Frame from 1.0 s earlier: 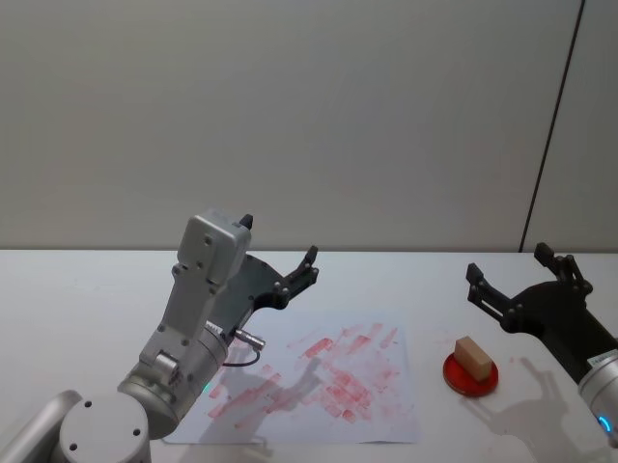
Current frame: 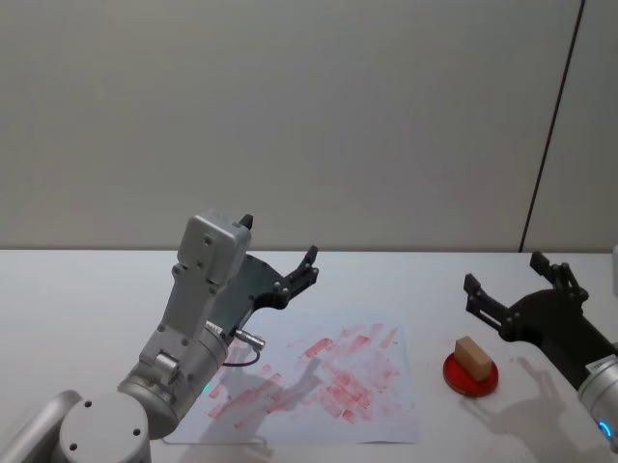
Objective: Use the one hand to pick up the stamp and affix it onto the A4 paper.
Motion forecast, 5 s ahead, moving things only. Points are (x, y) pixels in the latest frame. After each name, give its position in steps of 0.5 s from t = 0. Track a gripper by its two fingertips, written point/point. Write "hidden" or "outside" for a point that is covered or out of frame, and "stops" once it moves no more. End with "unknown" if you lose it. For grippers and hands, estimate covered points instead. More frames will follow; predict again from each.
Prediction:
wooden block stamp: (473, 358) (473, 358) (473, 358) (472, 358) (472, 358) (461, 358) (437, 360) (413, 362) (396, 368) (393, 377) (402, 372)
robot's right gripper: (471, 278)/(533, 256) (465, 315)/(521, 289) (455, 344)/(507, 316) (451, 363)/(499, 336) (459, 364)/(486, 349) (467, 357)/(478, 350) (436, 342)/(447, 334) (405, 354)/(416, 345) (392, 376)/(402, 367) (390, 384)/(400, 375) (392, 384)/(402, 376)

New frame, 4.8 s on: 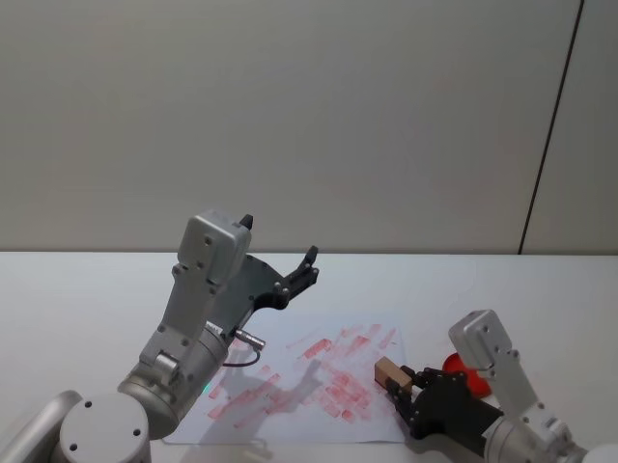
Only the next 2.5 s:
wooden block stamp: (393, 377) (415, 363) (438, 349) (457, 339) (462, 346) (466, 352)
robot's right gripper: (391, 386)/(401, 377) (401, 363)/(411, 355) (434, 343)/(445, 335) (458, 344)/(470, 337) (464, 352)/(475, 345) (463, 361)/(481, 349)

